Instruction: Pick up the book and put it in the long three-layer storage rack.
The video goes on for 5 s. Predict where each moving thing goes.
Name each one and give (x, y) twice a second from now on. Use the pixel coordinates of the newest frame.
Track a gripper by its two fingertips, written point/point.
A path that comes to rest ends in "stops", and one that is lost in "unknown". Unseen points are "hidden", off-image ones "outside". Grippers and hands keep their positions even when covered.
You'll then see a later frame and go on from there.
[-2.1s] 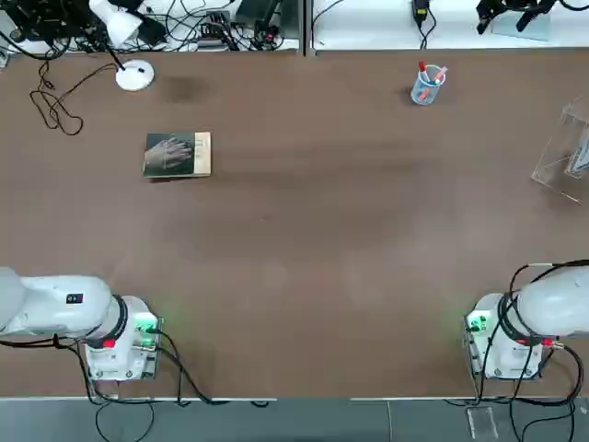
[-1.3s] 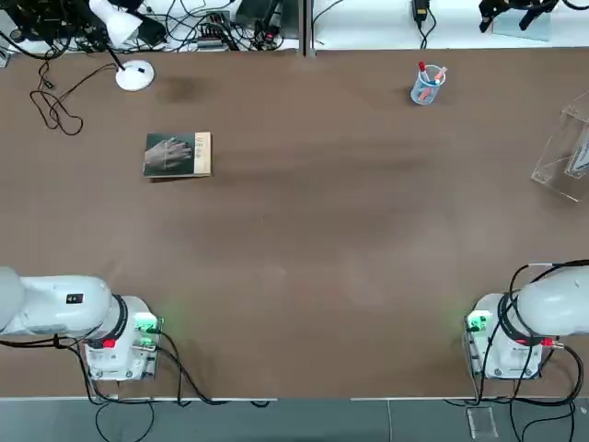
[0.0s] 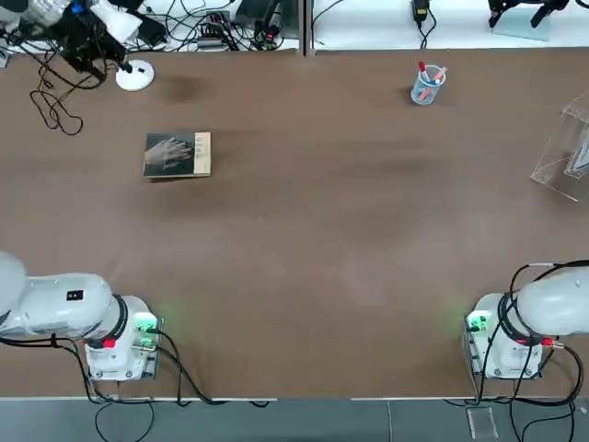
left gripper: (130, 70)/(102, 79) (126, 93)/(104, 101) (125, 109)/(107, 117) (127, 121)/(113, 129) (133, 129)/(122, 137) (135, 135)/(127, 142) (136, 136)/(129, 142) (140, 136)/(134, 143) (145, 134)/(140, 141) (149, 133)/(144, 141) (152, 133)/(147, 142)

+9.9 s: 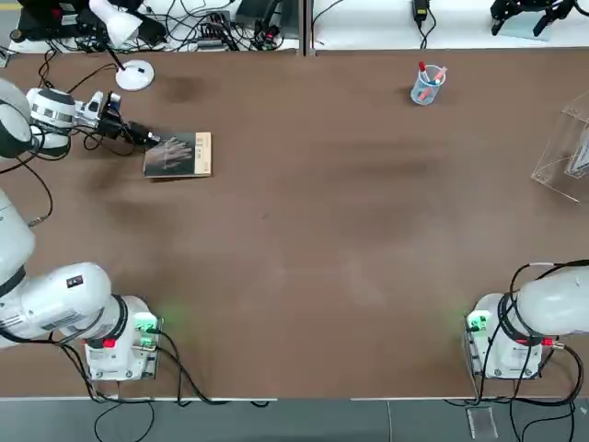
dark green book with hand on cover: (179, 155) (179, 155) (180, 155) (180, 155) (180, 154) (179, 144) (182, 130) (201, 108) (211, 83) (228, 64) (257, 48)
left gripper: (160, 140)/(156, 145) (161, 140)/(157, 145) (160, 141)/(157, 145) (160, 141)/(157, 145) (161, 137)/(158, 141) (157, 125)/(155, 129) (162, 111)/(160, 114) (179, 89)/(176, 93) (189, 64)/(186, 68) (203, 48)/(200, 52) (231, 29)/(229, 34)
right gripper: (494, 35)/(537, 36) (494, 35)/(537, 36) (494, 35)/(537, 36) (494, 35)/(537, 36) (494, 35)/(537, 36) (494, 35)/(537, 36) (494, 35)/(537, 36) (494, 35)/(537, 36) (493, 36)/(536, 37) (483, 37)/(521, 41) (467, 39)/(502, 49)

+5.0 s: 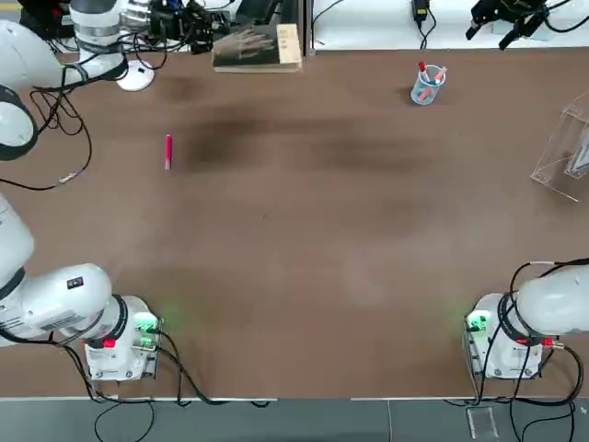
dark green book with hand on cover: (257, 48) (285, 45) (315, 46) (345, 49) (369, 55) (387, 68) (398, 78) stops
left gripper: (231, 29)/(229, 34) (257, 28)/(255, 33) (284, 31)/(282, 36) (310, 35)/(308, 40) (333, 41)/(331, 46) (351, 52)/(349, 57) (362, 61)/(360, 65) stops
right gripper: (467, 39)/(502, 49) (461, 39)/(484, 60) (454, 40)/(467, 66) (445, 41)/(451, 72) (442, 38)/(441, 73) (440, 40)/(439, 76) (439, 48)/(442, 82) (440, 57)/(445, 91) (438, 63)/(447, 98) (437, 67)/(448, 105) (437, 64)/(447, 107)

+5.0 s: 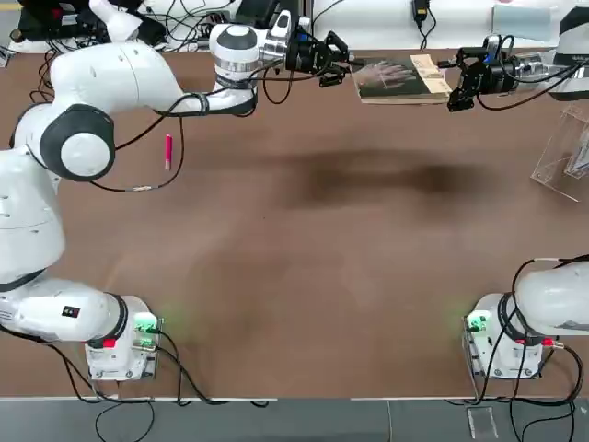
dark green book with hand on cover: (400, 79) (400, 79) (399, 78) (399, 78) (403, 77) (409, 77) (432, 75) (471, 67) (504, 70) (529, 79) (549, 90)
left gripper: (364, 63)/(363, 67) (364, 63)/(363, 67) (364, 62)/(362, 66) (363, 61)/(361, 66) (362, 57)/(359, 67) (361, 52)/(357, 70) (356, 42)/(349, 71) (335, 34)/(325, 64) (310, 30)/(295, 57) (285, 31)/(266, 54) (262, 34)/(240, 53)
right gripper: (437, 64)/(447, 107) (436, 64)/(446, 107) (429, 62)/(439, 105) (423, 71)/(431, 92) (427, 72)/(433, 85) (433, 71)/(437, 80) (456, 66)/(460, 73) (495, 55)/(499, 62) (527, 56)/(531, 64) (551, 66)/(554, 73) (569, 75)/(573, 83)

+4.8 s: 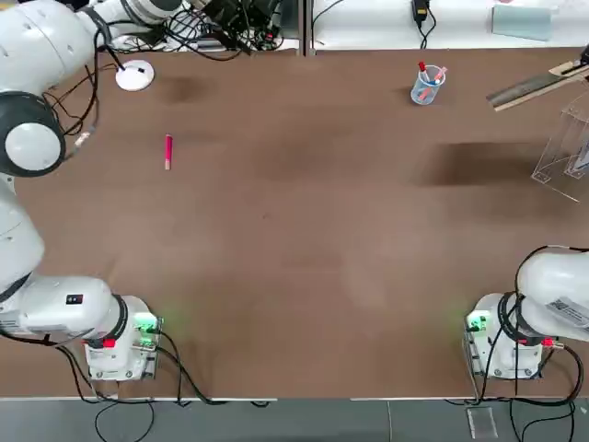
dark green book with hand on cover: (543, 86) (557, 96) (567, 98) (576, 100) (584, 110) (587, 117) (587, 122) (587, 126) stops
left gripper: (271, 31)/(250, 52) (248, 38)/(225, 54) (221, 52)/(193, 60) (192, 57)/(162, 60) (168, 61)/(135, 62) (153, 64)/(119, 65) (137, 63)/(101, 62) (120, 61)/(82, 60) (110, 57)/(71, 57) stops
right gripper: (562, 73)/(566, 80) (580, 79)/(583, 87) outside outside outside outside outside outside outside outside outside

